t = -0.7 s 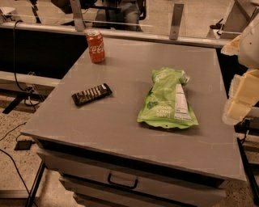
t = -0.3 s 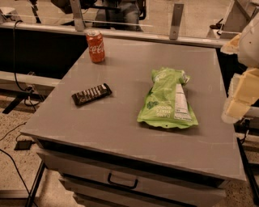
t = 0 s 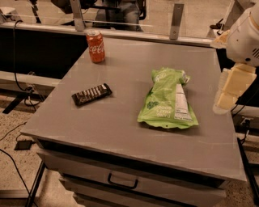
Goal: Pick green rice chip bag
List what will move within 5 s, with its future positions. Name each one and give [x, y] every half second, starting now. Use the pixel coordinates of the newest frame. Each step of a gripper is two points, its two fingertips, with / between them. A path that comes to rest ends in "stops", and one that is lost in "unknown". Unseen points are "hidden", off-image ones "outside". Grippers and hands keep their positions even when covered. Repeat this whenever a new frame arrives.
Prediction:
green rice chip bag: [168, 100] [168, 100] [168, 100] [168, 100] [168, 100] [168, 100] [168, 100] [168, 100] [170, 101] [174, 102] [175, 97]
robot gripper: [210, 45]/[218, 112] [199, 43]/[215, 108] [190, 42]/[218, 103] [182, 42]/[222, 98] [173, 42]/[227, 93] [170, 48]/[224, 94] [162, 58]/[217, 96] [151, 77]/[208, 104] [148, 90]/[202, 108] [153, 98]/[196, 108] [157, 93]/[193, 102]

